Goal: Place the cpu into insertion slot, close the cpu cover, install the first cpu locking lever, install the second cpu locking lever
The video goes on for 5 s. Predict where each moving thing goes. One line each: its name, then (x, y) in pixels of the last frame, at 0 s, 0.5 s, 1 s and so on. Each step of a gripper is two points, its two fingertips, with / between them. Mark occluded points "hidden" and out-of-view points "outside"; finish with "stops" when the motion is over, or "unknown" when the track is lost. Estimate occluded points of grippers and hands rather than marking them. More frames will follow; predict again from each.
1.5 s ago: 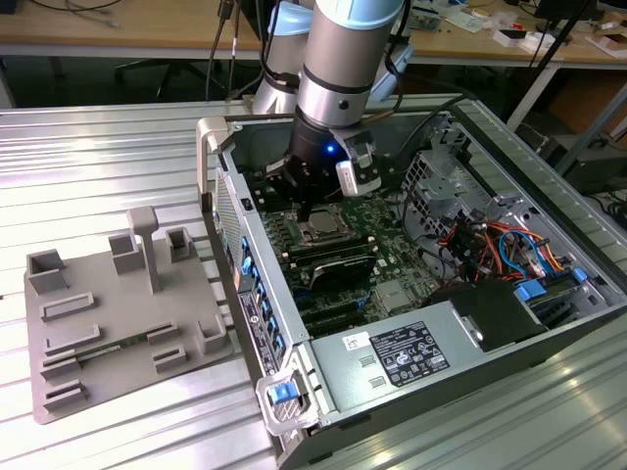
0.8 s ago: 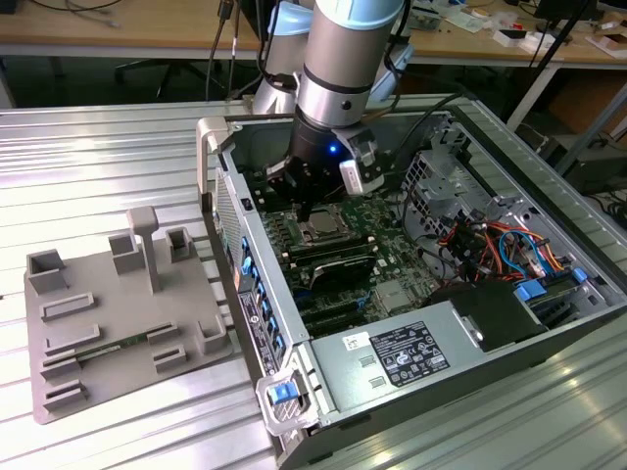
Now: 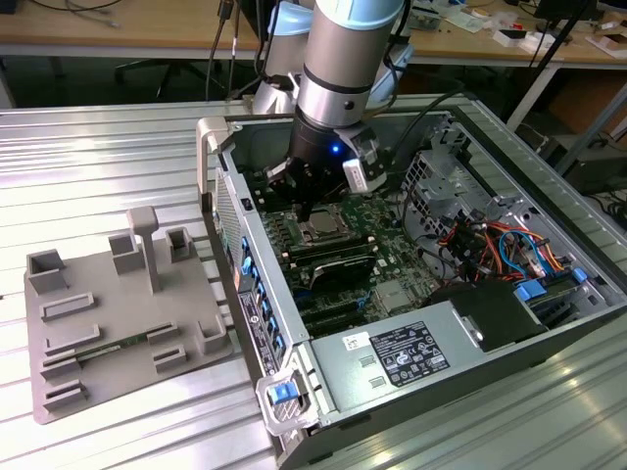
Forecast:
metal CPU locking lever: (298, 221) (298, 221) (297, 219) (296, 219) (296, 219) (295, 217) (295, 215) (294, 210) (293, 205) stops
gripper: (305, 214)/(304, 214) (304, 214)/(304, 214) (304, 213)/(303, 213) (303, 211)/(302, 212) (299, 212)/(299, 212) (299, 211)/(299, 211) (298, 208)/(297, 208) (293, 201)/(292, 201) (291, 194)/(290, 194) (288, 188)/(288, 189) (287, 185)/(286, 186)

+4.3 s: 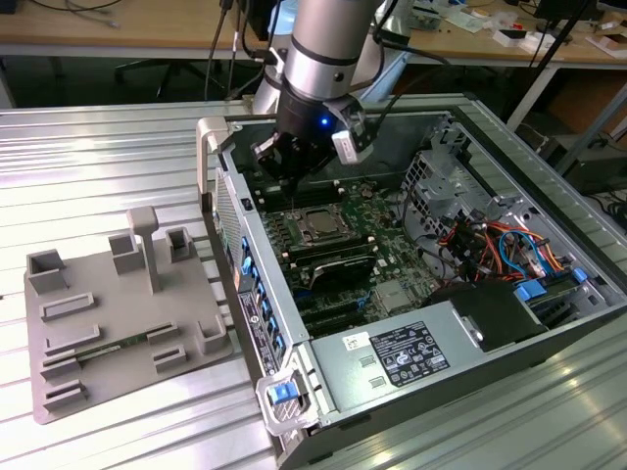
metal CPU locking lever: (293, 202) (293, 200) (293, 199) (293, 198) (293, 197) (295, 196) (296, 195) (310, 199) stops
gripper: (289, 191)/(289, 191) (287, 186)/(287, 186) (286, 184)/(285, 184) (286, 182)/(285, 182) (290, 181)/(290, 181) (294, 181)/(293, 181) (297, 180)/(296, 181) (300, 180)/(300, 181) stops

